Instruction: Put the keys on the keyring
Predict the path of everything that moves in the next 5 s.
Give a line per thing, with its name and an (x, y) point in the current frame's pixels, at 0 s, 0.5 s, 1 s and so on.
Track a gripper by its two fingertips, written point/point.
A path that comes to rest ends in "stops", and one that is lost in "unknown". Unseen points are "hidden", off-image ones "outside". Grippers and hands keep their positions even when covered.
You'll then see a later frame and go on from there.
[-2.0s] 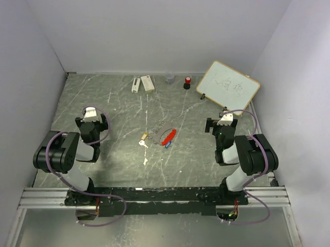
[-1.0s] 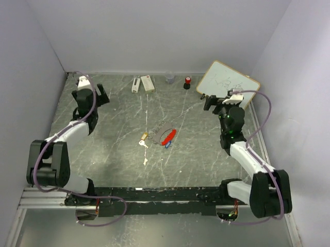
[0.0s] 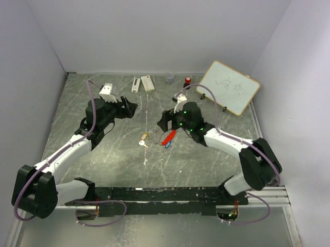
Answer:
metal keyring with red handle: (164, 134) (164, 134) (164, 134) (164, 134) (163, 135) (163, 134) (163, 133) hidden (161, 133) (159, 131) (159, 130)
robot's left gripper: (123, 103)/(136, 104) (123, 110)/(135, 111) (122, 110)/(135, 111) (122, 110)/(135, 111) (123, 111)/(135, 112) (122, 111)/(135, 112) (131, 112)/(142, 116) (143, 117)/(151, 123) (149, 118)/(156, 126) (153, 117)/(159, 126) (157, 122)/(162, 132)
robot's right gripper: (158, 123)/(170, 117) (156, 136)/(162, 134) (153, 141)/(158, 139) (152, 141)/(156, 139) (151, 140)/(154, 138) (152, 139)/(152, 139) (154, 129)/(154, 129) (158, 123)/(159, 122) (160, 121)/(160, 121) stops

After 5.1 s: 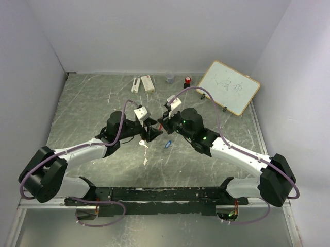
robot's left gripper: (158, 123)/(163, 132) (160, 125)/(162, 129) (160, 123)/(162, 126) (157, 121)/(162, 127) (157, 120)/(161, 125) (159, 122)/(160, 124) (160, 123)/(160, 123) (157, 123)/(157, 123) (156, 123)/(156, 123) (157, 128)/(157, 128) (158, 124)/(158, 124)
robot's right gripper: (158, 120)/(159, 119) (157, 120)/(157, 119) (157, 119)/(157, 119) (158, 119)/(158, 118) (158, 119)/(158, 118) (158, 119)/(158, 118) (158, 119)/(158, 118) (156, 120)/(160, 117) (161, 116)/(169, 112) (161, 121)/(169, 117) (161, 124)/(168, 120)

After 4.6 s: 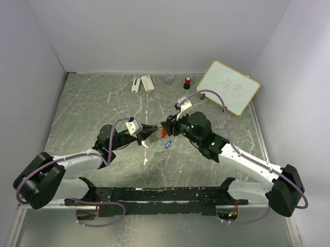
robot's left gripper: (158, 128)/(158, 128) (158, 122)/(158, 122) (158, 122)/(158, 122) (159, 122)/(159, 122) (159, 125)/(159, 125) (161, 122)/(161, 122) (161, 123)/(161, 123) (161, 126)/(161, 126) (161, 128)/(161, 128) (164, 125)/(164, 125) (163, 128)/(163, 128)

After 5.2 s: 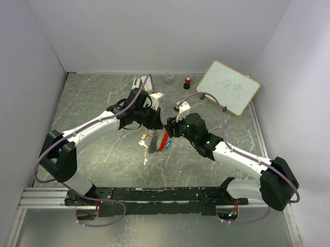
metal keyring with red handle: (157, 140) (157, 140) (157, 145) (157, 145) (159, 142) (157, 140) (146, 136) (139, 133) stops
robot's left gripper: (163, 128)/(163, 128) (163, 128)/(163, 128) (163, 133)/(163, 133) (163, 133)/(163, 133) (164, 130)/(164, 130) (161, 130)/(161, 130) (148, 124)/(148, 124) (137, 120)/(137, 120) stops
robot's right gripper: (165, 125)/(174, 121) (164, 124)/(173, 120) (167, 117)/(176, 113) (174, 114)/(182, 111) (173, 121)/(179, 118) (174, 122)/(180, 119) (166, 138)/(172, 134) (161, 137)/(170, 134) (162, 143)/(172, 142) (164, 145)/(170, 144) (168, 140)/(169, 140)

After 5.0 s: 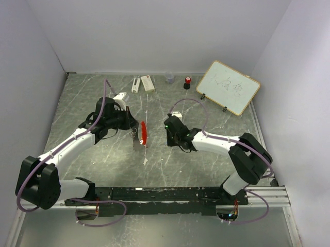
metal keyring with red handle: (139, 134) (140, 134) (140, 135) (140, 135) (140, 135) (140, 135) (140, 135) (140, 135) (141, 135) (147, 137) (151, 138)
key with blue tag: hidden hidden hidden hidden hidden hidden hidden hidden (169, 141) (165, 135) (164, 131)
robot's left gripper: (137, 123)/(137, 123) (138, 123)/(138, 123) (138, 123)/(138, 123) (138, 123)/(138, 123) (138, 123)/(138, 123) (138, 123)/(138, 123) (138, 123)/(138, 123) (138, 123)/(138, 123) (139, 123)/(139, 123) (147, 124)/(147, 124) (153, 127)/(153, 127)
robot's right gripper: (168, 141)/(169, 141) (168, 138)/(169, 138) (168, 141)/(169, 140) (166, 142)/(169, 141) (164, 146)/(168, 145) (167, 146)/(171, 145) (169, 147)/(171, 146) (168, 146)/(169, 145) (170, 138)/(170, 138) (164, 129)/(164, 129) (162, 128)/(163, 127)

